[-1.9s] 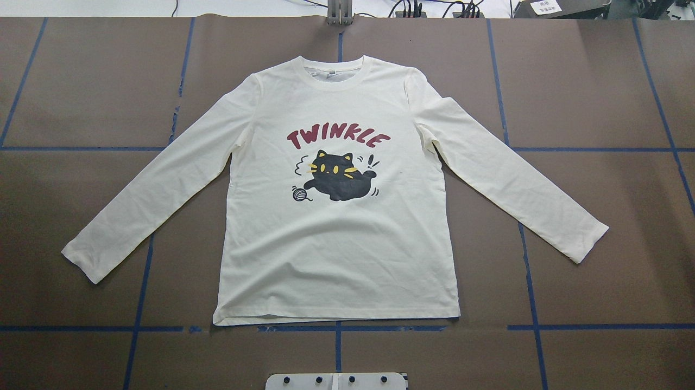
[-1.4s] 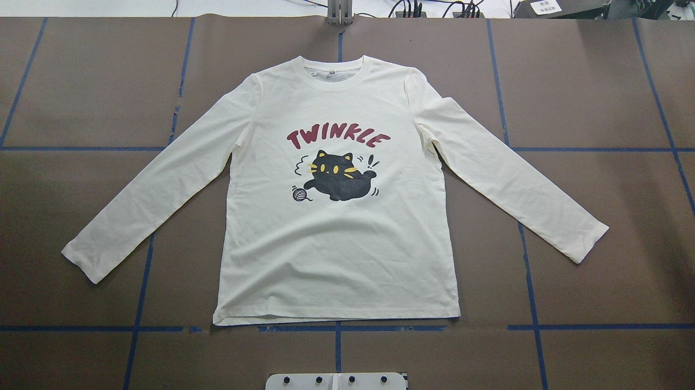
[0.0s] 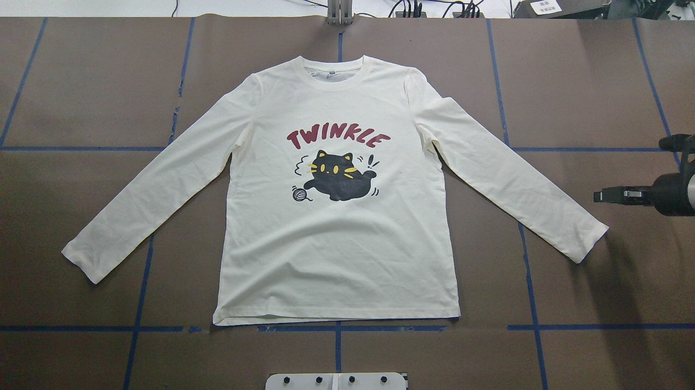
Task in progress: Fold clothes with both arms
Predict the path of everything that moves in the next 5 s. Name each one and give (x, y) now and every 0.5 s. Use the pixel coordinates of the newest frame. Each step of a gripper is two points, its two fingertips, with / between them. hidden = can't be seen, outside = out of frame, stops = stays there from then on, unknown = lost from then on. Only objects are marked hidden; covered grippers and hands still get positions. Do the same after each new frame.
white long-sleeve cat shirt: (336, 196) (336, 196) (336, 196) (336, 196) (336, 196) (331, 194) (323, 193) (317, 193) (314, 195) stops
robot's right gripper: (594, 197)/(618, 199) (591, 219)/(612, 220) (591, 228)/(611, 228) (599, 228)/(603, 228) (603, 222)/(604, 221) (547, 167)/(547, 167) (453, 90)/(453, 90) (346, 72)/(347, 72) (269, 99)/(270, 99) (249, 103)/(251, 103) (239, 79)/(277, 87)

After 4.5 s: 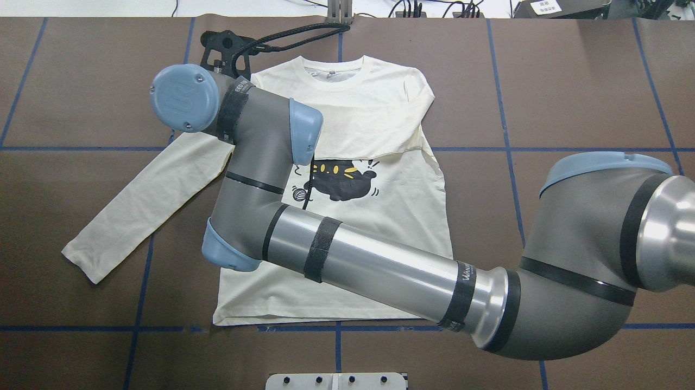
robot's left gripper: outside outside outside (58, 131)/(85, 154) (76, 180)/(102, 204) (77, 214)/(106, 239) (84, 240)/(110, 266) (88, 248)/(113, 274) (89, 255)/(103, 270) (93, 256)/(94, 257) (102, 210)/(103, 210)
robot's right gripper: (246, 102)/(254, 103) (240, 75)/(281, 84) (309, 45)/(355, 49) (455, 52)/(501, 46) (579, 95)/(622, 80) (658, 132)/outside (666, 137)/outside (670, 138)/outside stops

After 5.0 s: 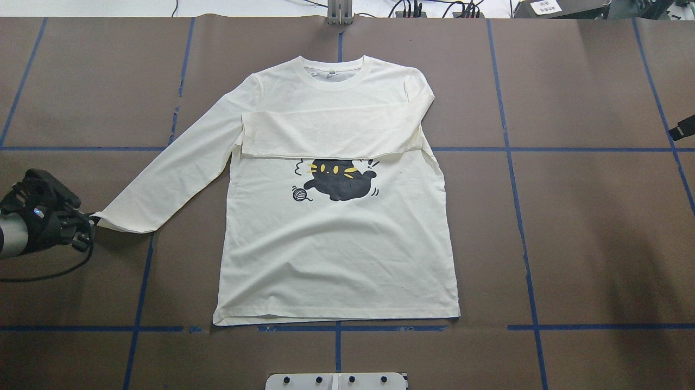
white long-sleeve cat shirt: (317, 194) (322, 194) (328, 193) (333, 193) stops
robot's left gripper: (99, 215)/(100, 216) (153, 139)/(154, 140) (224, 79)/(225, 80) (300, 38)/(301, 38) (356, 95)/(357, 95) (381, 131)/(383, 132) (408, 128)/(412, 130) (390, 116)/(429, 127) (314, 75)/(354, 93) (210, 35)/(245, 63) (142, 19)/(173, 50)
robot's right gripper: (673, 135)/outside (674, 134)/outside (679, 132)/outside (681, 131)/outside (683, 130)/outside (683, 130)/outside (682, 129)/outside (674, 120)/outside (598, 102)/(639, 92) (470, 111)/(513, 106) (389, 121)/(430, 119)

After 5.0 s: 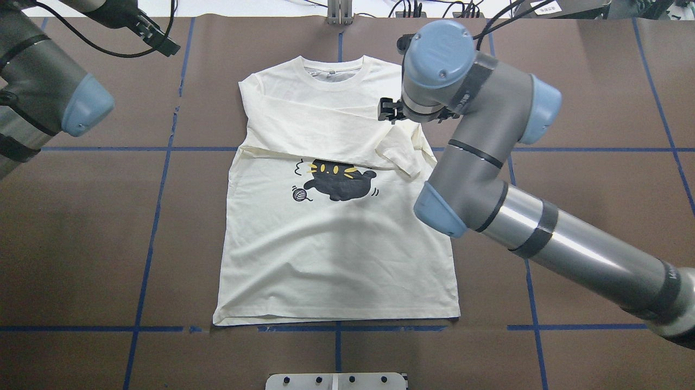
robot's left gripper: (145, 20)/(176, 50) (131, 22)/(161, 53) (129, 24)/(160, 54) (129, 26)/(159, 56) (126, 30)/(157, 59) (127, 31)/(157, 60) (127, 31)/(157, 60) (128, 30)/(158, 58) stops
robot's right gripper: (394, 120)/(435, 119) (362, 130)/(394, 128) (365, 141)/(393, 136) (369, 141)/(395, 135) (370, 143)/(394, 137) (373, 146)/(395, 140) (377, 146)/(396, 140) (390, 135)/(390, 135) (412, 125)/(413, 125) (426, 123)/(426, 123) (405, 118)/(429, 110)

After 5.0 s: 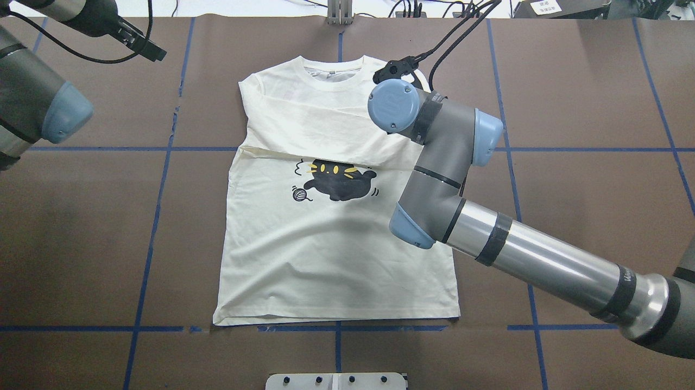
robot's left gripper: (130, 32)/(163, 57) (139, 76)/(176, 95) (165, 143)/(204, 155) (195, 229)/(225, 230) (202, 284)/(229, 283) (205, 302)/(230, 302) (210, 310)/(229, 310) (221, 312)/(221, 312) stops
robot's right gripper: (407, 119)/(429, 111) (392, 132)/(433, 129) (401, 215)/(445, 221) (421, 273)/(462, 283) (438, 278)/(478, 289) (439, 277)/(479, 288) (440, 276)/(480, 287) (446, 279)/(485, 290) (449, 292)/(481, 302) (449, 304)/(476, 311) (444, 307)/(464, 312)

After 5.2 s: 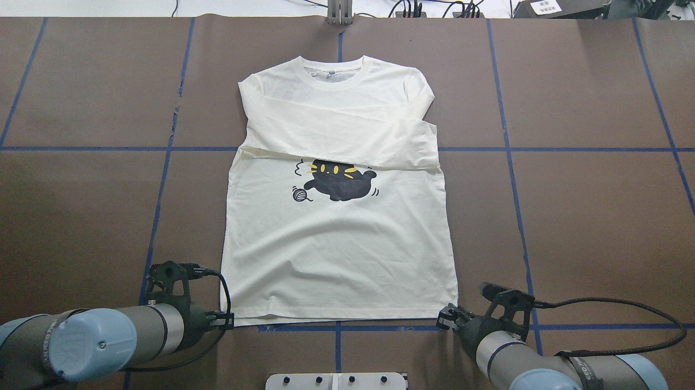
white long-sleeve cat shirt: (338, 196) (338, 197) (338, 207) (331, 255) (328, 232) (327, 210) (327, 206) stops
robot's left gripper: (225, 314)/(225, 314) (226, 314)/(227, 314) (212, 338)/(212, 338) (175, 338)/(176, 338) (198, 242)/(199, 242) (206, 166)/(207, 166) (220, 157)/(221, 157) (219, 158)/(220, 158) (218, 155)/(218, 155) (212, 151)/(212, 151) (204, 151)/(216, 153)
robot's right gripper: (447, 307)/(458, 310) (454, 304)/(455, 305) (485, 305)/(486, 305) (515, 315)/(516, 315) (459, 237)/(460, 238) (438, 172)/(440, 173) (419, 147)/(420, 147) (425, 138)/(426, 138) (423, 133)/(424, 133) (426, 133)/(426, 133) (422, 131)/(433, 133)

